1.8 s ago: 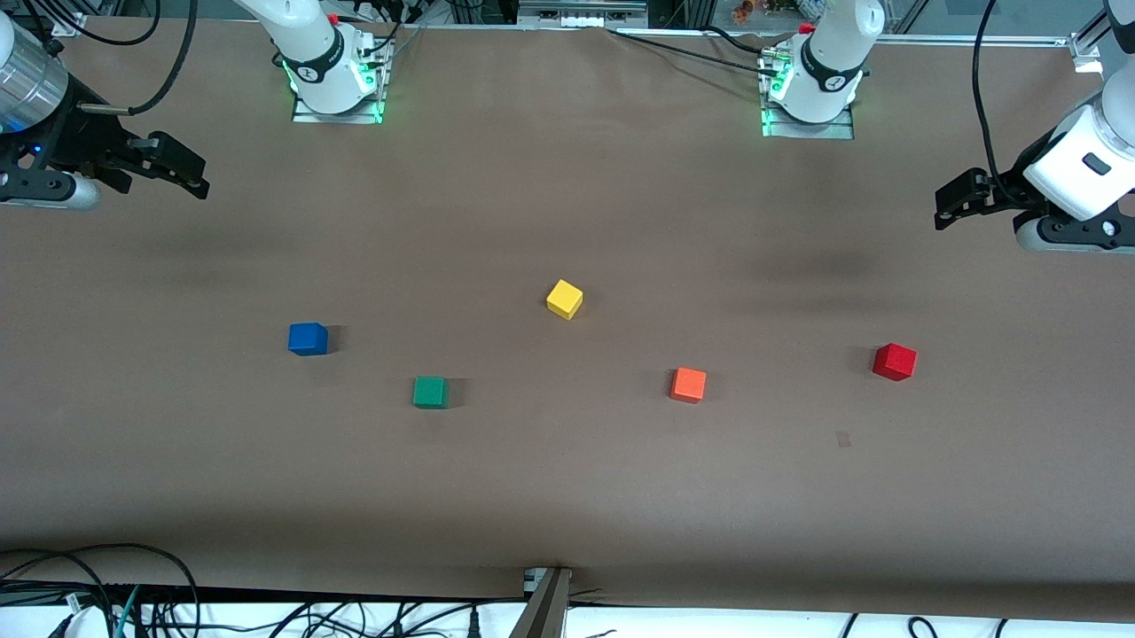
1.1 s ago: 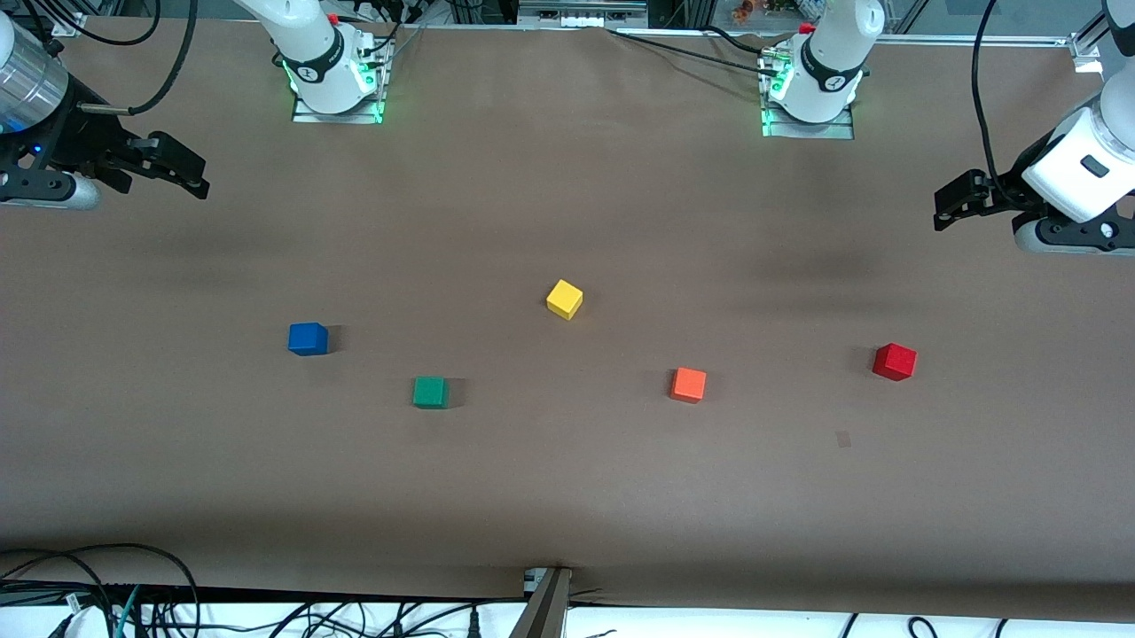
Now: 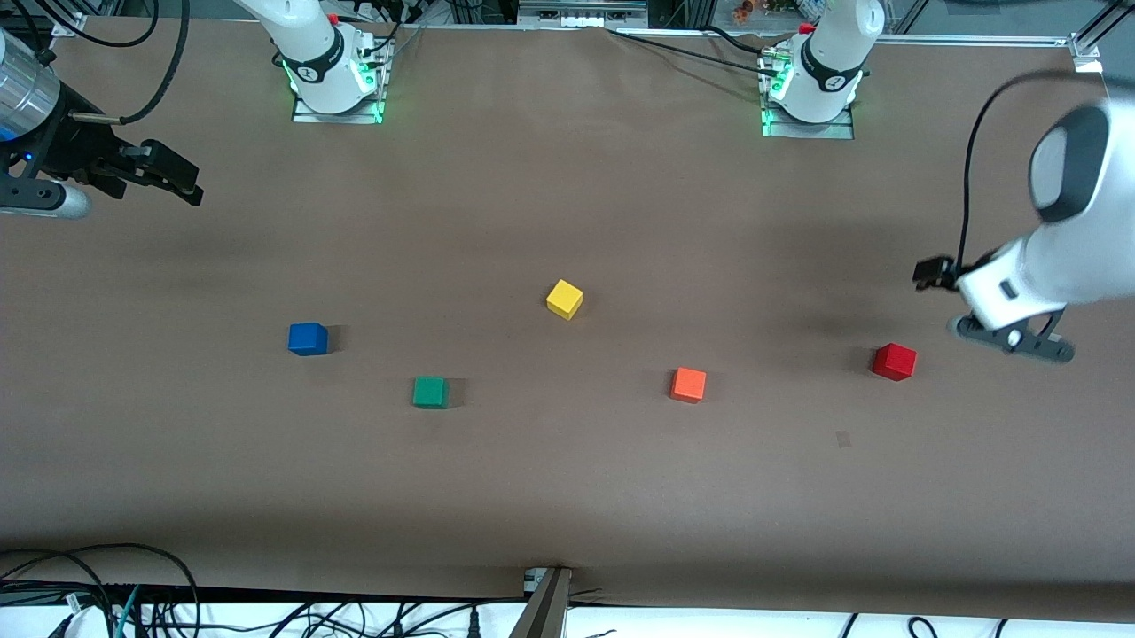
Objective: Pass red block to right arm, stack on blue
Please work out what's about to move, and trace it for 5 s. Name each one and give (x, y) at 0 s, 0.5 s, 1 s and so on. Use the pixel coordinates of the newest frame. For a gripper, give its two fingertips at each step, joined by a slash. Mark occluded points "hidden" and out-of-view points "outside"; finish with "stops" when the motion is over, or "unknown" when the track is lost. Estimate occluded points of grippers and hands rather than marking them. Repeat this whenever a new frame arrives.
red block: (896, 362) (896, 362) (896, 362) (894, 362) (888, 366) (871, 373) (833, 367) (783, 349) (732, 332) (667, 313) (612, 301)
robot's left gripper: (921, 284)/(984, 301) (903, 338)/(958, 359) (888, 350)/(937, 370) (876, 352)/(922, 371) (877, 358)/(904, 368) (848, 366)/(873, 382) (839, 360)/(862, 382) (793, 339)/(805, 368) (726, 316)/(729, 350) (662, 298)/(661, 334) (600, 288)/(600, 324)
robot's right gripper: (126, 193)/(196, 199) (125, 194)/(198, 196) (127, 180)/(202, 173) (180, 177)/(247, 148) (241, 200)/(289, 150) (253, 216)/(295, 161) (248, 209)/(292, 159) (297, 222)/(321, 172) (347, 257)/(343, 213) (393, 294)/(371, 264) (473, 321)/(447, 298)

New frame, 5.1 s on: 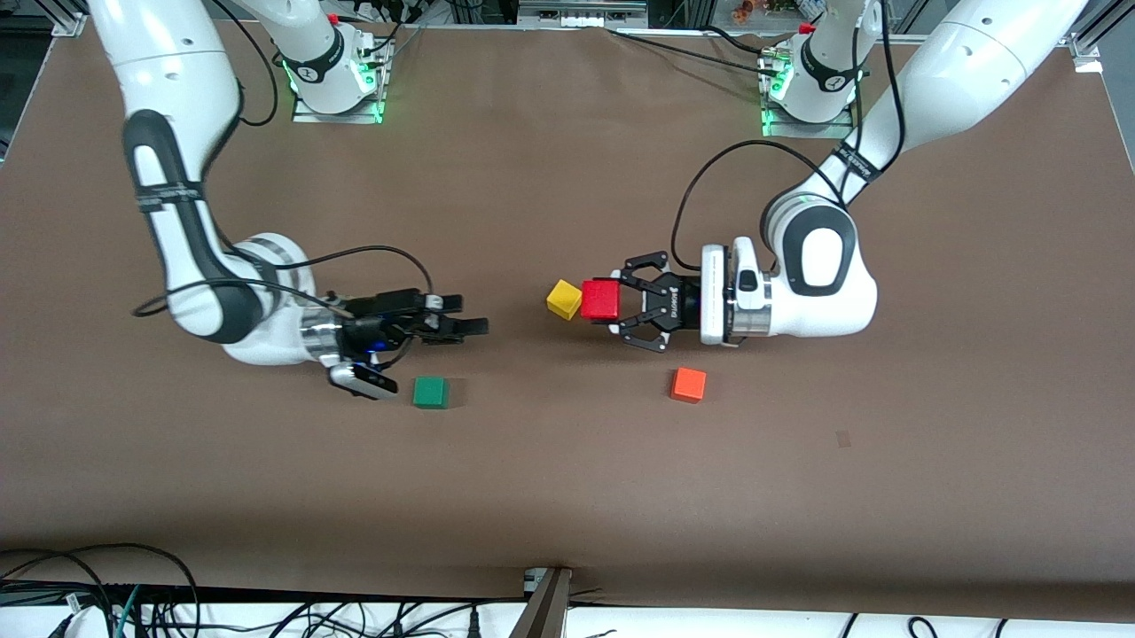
red block: (601, 299) (582, 302) (563, 305) (548, 307) (546, 308) (544, 308) (544, 308) (539, 311) (500, 323) (417, 323) (334, 323)
robot's left gripper: (592, 285)/(591, 321) (555, 279)/(554, 315) (541, 289)/(540, 325) (539, 291)/(539, 327) (537, 292)/(537, 328) (537, 293)/(537, 329) (537, 294)/(537, 330) (544, 283)/(545, 344) (547, 287)/(548, 349) (553, 286)/(554, 349) (568, 280)/(571, 345)
robot's right gripper: (490, 324)/(466, 302) (507, 335)/(491, 320) (536, 326)/(526, 322) (530, 311)/(520, 308) (543, 304)/(533, 302) (549, 304)/(543, 302) (550, 305)/(545, 302) (550, 305)/(544, 302) (513, 323)/(507, 319) (416, 329)/(418, 323) (314, 317)/(332, 311)

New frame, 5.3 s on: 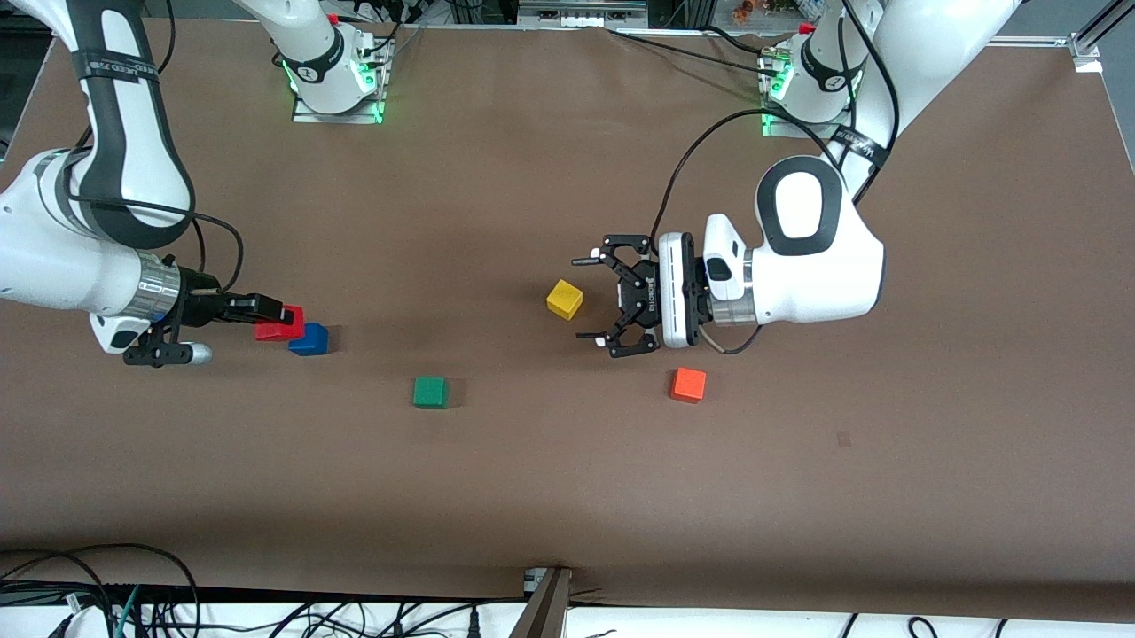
robot's left gripper: (575, 266)/(579, 332) (611, 259)/(622, 322) (695, 245)/(725, 299) (798, 250)/(848, 286) (907, 264)/(973, 282) (956, 247)/(1031, 251) (952, 246)/(1026, 249) stops
robot's right gripper: (264, 321)/(289, 319) (262, 330)/(289, 333) (273, 328)/(302, 329) (274, 330)/(303, 330) (278, 330)/(307, 330) (278, 331)/(307, 332) (266, 329)/(314, 330) (240, 324)/(293, 324) (191, 257)/(252, 259) (158, 208)/(224, 209) (173, 205)/(240, 204)

